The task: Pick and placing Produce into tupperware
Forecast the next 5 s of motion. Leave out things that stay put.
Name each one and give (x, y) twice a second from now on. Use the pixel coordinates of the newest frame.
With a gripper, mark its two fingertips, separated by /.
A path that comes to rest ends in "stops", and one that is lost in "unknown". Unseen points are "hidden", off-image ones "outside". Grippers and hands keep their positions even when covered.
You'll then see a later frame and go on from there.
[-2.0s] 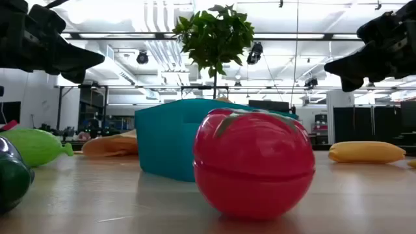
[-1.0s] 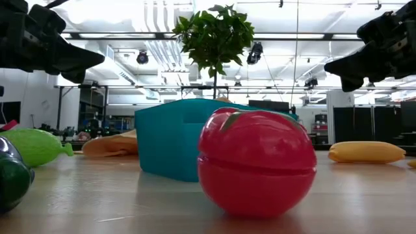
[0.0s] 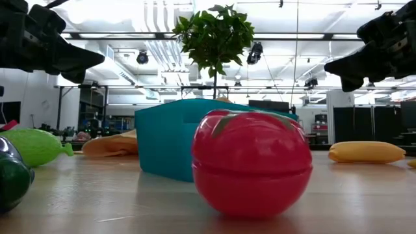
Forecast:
robot's right gripper: (324, 68)/(324, 68) (324, 68)/(324, 68) (324, 68)/(324, 68) (324, 68)/(324, 68) (324, 68)/(324, 68) (324, 68)/(324, 68) (324, 68)/(324, 68) (324, 68)/(324, 68) (324, 68)/(324, 68) (324, 67)/(324, 67) (322, 56)/(322, 56)

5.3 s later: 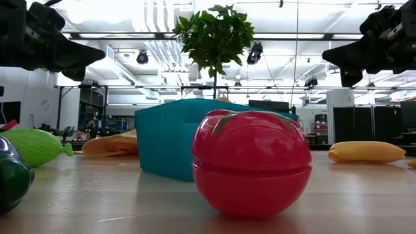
plump yellow toy corn: (367, 152) (367, 152) (367, 152) (367, 152) (367, 152) (367, 152) (367, 152) (367, 152) (366, 152) (366, 153) (355, 139)
robot's left gripper: (102, 59)/(102, 59) (97, 20)/(97, 19) outside (109, 0)/outside (109, 0)/outside (109, 0)/outside (113, 7)/outside stops
robot's right gripper: (322, 56)/(322, 56) (334, 18)/(332, 20) outside outside/(318, 9) (345, 40)/(335, 54) (355, 81)/(342, 84) (372, 123)/(355, 118) (358, 134)/(344, 127) (363, 154)/(349, 147) (367, 165)/(353, 156) (364, 163)/(354, 157)

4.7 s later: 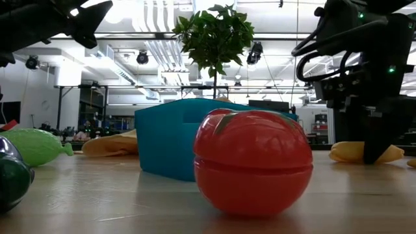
plump yellow toy corn: (366, 153) (349, 131) (331, 108) (271, 49) (240, 77) (231, 103) (232, 109) (239, 113) hidden hidden hidden
robot's right gripper: (366, 164)/(353, 157) (364, 162)/(354, 157) (330, 122)/(322, 121) (260, 43)/(257, 51) (233, 86)/(232, 88) (229, 113)/(228, 112) (230, 116)/(228, 114) (230, 116)/(228, 113) (231, 111)/(228, 109) (282, 37)/(278, 49) (368, 45)/(358, 54)

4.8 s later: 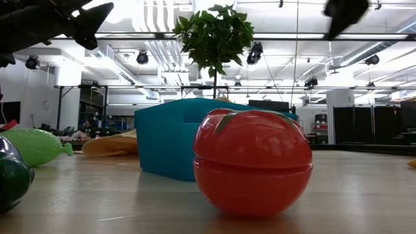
slim yellow toy vegetable: (413, 164) (413, 164) (413, 164) (413, 164) (413, 164) (412, 163) (413, 163) (410, 151) (374, 108) (297, 55) hidden
robot's right gripper: (339, 24)/(329, 40) (386, 87)/(381, 87) (409, 131)/(408, 131) outside outside outside outside outside (366, 104)/(365, 105) (274, 54)/(274, 55) (243, 97)/(243, 97)

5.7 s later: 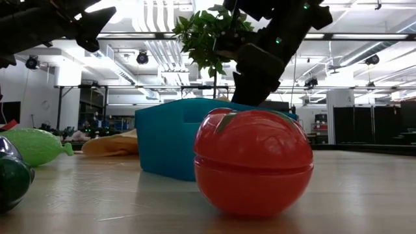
robot's right gripper: (226, 123)/(227, 123) (229, 127)/(229, 126) (237, 117)/(237, 117) outside/(297, 9) outside outside/(411, 103) outside outside outside outside outside

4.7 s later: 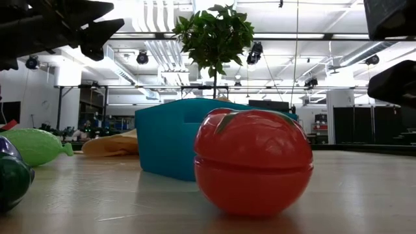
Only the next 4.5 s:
pinkish-red toy produce: hidden (382, 107) (300, 80) (235, 79) hidden hidden hidden hidden hidden hidden
robot's right gripper: outside outside/(393, 142) (263, 53)/(257, 55) (231, 89)/(230, 89) (236, 115)/(235, 115) (233, 120)/(232, 119) (232, 119)/(231, 118) (272, 88)/(268, 91) outside/(371, 17) outside

